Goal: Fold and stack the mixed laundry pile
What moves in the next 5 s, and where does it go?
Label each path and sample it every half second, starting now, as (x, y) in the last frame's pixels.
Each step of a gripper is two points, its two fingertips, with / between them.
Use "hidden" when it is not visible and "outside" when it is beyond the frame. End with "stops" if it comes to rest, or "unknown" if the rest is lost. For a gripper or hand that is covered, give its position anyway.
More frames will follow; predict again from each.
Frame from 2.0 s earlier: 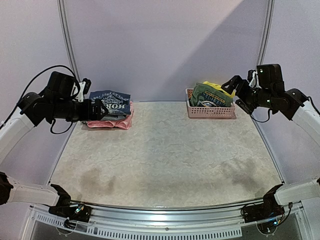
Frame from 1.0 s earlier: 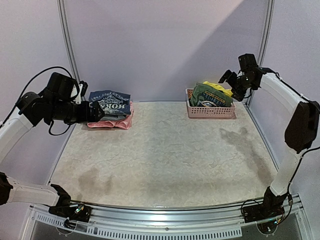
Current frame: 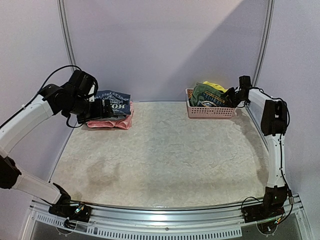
green printed tank top: (210, 97) (209, 97) (209, 96) (214, 84) (209, 77) (199, 86) (188, 75) (185, 77) (182, 96) (109, 129) (130, 150)
robot's left gripper: (93, 118)/(113, 113) (94, 115)/(114, 110) (93, 118)/(113, 114) (89, 118)/(108, 116) (107, 114)/(122, 112) (136, 111)/(149, 115) (153, 118)/(163, 124) (163, 120)/(168, 124) (151, 115)/(151, 115) (119, 60)/(119, 60) (155, 92)/(167, 98)
robot's right gripper: (222, 96)/(225, 102) (222, 97)/(222, 97) (222, 91)/(222, 91) (218, 55)/(218, 55) (214, 46)/(214, 47) (209, 29)/(209, 29) (195, 21)/(195, 22) (190, 15)/(190, 16) (200, 35)/(203, 40) (203, 40)/(219, 58) (213, 65)/(231, 80)

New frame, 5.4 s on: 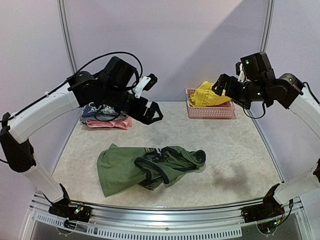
green printed tank top: (146, 166) (146, 166) (146, 166) (146, 166) (146, 166) (153, 165) (159, 162) (164, 167) (169, 173) stops
robot's left gripper: (143, 109)/(161, 117) (92, 152)/(108, 155) (90, 171)/(104, 171) (95, 176)/(109, 175) (102, 180)/(111, 180) (108, 169)/(108, 169) (107, 142)/(107, 142) (104, 141)/(112, 138) (97, 153)/(108, 151) (101, 148)/(108, 143) (106, 150)/(110, 146)
robot's right gripper: (212, 88)/(232, 98) (164, 133)/(182, 130) (144, 162)/(158, 153) (139, 161)/(151, 154) (141, 164)/(144, 162) (163, 150)/(164, 149) (224, 157)/(225, 157) (240, 171)/(245, 171) (218, 163)/(237, 163) (202, 158)/(222, 157) (203, 156)/(222, 155)

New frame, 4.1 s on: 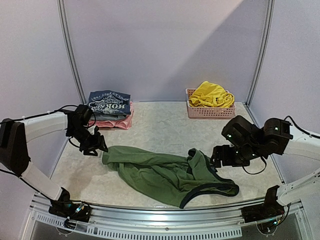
green printed tank top: (170, 175) (170, 175) (170, 175) (169, 174) (158, 170) (158, 170) (152, 165) (157, 165) (157, 162) (150, 157) (150, 157)
robot's left gripper: (98, 154)/(108, 151) (101, 149)/(108, 144) (108, 148)/(109, 146) (108, 142)/(108, 142) (101, 122)/(101, 122) (100, 124)/(100, 124) (95, 114)/(95, 114) (91, 130)/(91, 130) (93, 126)/(93, 126) (98, 127)/(103, 123) (86, 133)/(95, 127)
robot's right gripper: (211, 161)/(230, 160) (202, 158)/(222, 156) (202, 157)/(222, 155) (201, 154)/(221, 153) (190, 147)/(210, 148) (184, 153)/(193, 153) (211, 143)/(212, 143) (234, 167)/(249, 168) (217, 156)/(231, 159) (207, 148)/(221, 151) (204, 151)/(217, 152)

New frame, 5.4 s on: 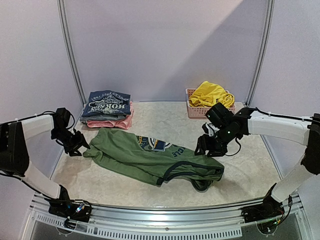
green printed tank top: (150, 157) (150, 157) (148, 157) (148, 157) (148, 157) (148, 157) (148, 158) (153, 158) (159, 159) (164, 159) (164, 158)
robot's left gripper: (82, 154)/(90, 148) (88, 154)/(90, 153) (75, 144)/(79, 142) (74, 154)/(82, 150) (77, 158)/(81, 152) (79, 156)/(80, 154) (79, 155)/(79, 155) (81, 160)/(81, 160) (94, 161)/(94, 161) (98, 162)/(98, 162) (96, 164)/(96, 164)
robot's right gripper: (195, 154)/(207, 156) (195, 171)/(207, 171) (198, 178)/(210, 178) (197, 176)/(209, 175) (199, 174)/(211, 173) (199, 172)/(212, 172) (195, 183)/(207, 181) (198, 185)/(211, 183) (217, 172)/(229, 171) (224, 158)/(237, 159) (191, 168)/(204, 168)

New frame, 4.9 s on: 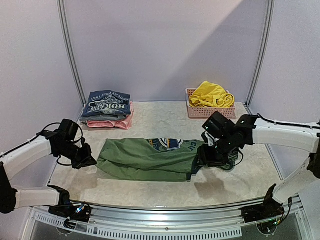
green printed tank top: (164, 158) (164, 158) (164, 158) (165, 158) (167, 155) (163, 138) (161, 126) (153, 145) (151, 124) (146, 121) (151, 132)
robot's left gripper: (96, 163)/(96, 163) (96, 164)/(96, 164) (96, 163)/(96, 163) (96, 164)/(96, 164) (94, 155)/(94, 155) (86, 117)/(86, 117) (73, 100)/(73, 100) (68, 120)/(68, 120) (53, 68)/(53, 68) (36, 38)/(36, 38) (40, 59)/(40, 59)
robot's right gripper: (196, 164)/(208, 165) (182, 177)/(193, 178) (183, 180)/(192, 182) (185, 178)/(189, 179) (192, 163)/(193, 163) (208, 109)/(209, 109) (214, 97)/(216, 97) (212, 126)/(213, 127) (245, 73)/(245, 74) (256, 79)/(256, 80) (265, 86)/(264, 87)

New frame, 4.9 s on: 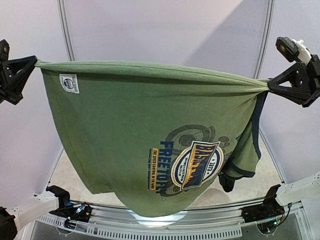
green printed tank top: (150, 131) (155, 135) (160, 142) (166, 152) (169, 158) (168, 157) (168, 157) (169, 157) (170, 158) (173, 166) (173, 175)
robot's left gripper: (38, 56)/(38, 56) (29, 74)/(29, 74) (35, 71)/(35, 71) (109, 120)/(109, 120) (119, 116)/(119, 116) (117, 112)/(119, 109) (112, 117)/(120, 110) (122, 162)/(131, 160) (130, 177)/(139, 177) (129, 184)/(137, 184) (116, 202)/(125, 205)
robot's right gripper: (266, 85)/(266, 86) (276, 95)/(276, 96) (281, 81)/(280, 82) (206, 118)/(207, 118) (199, 122)/(199, 122) (194, 107)/(198, 111) (197, 103)/(205, 112) (204, 150)/(214, 152) (212, 167)/(222, 169) (217, 174)/(227, 176) (231, 190)/(242, 193)

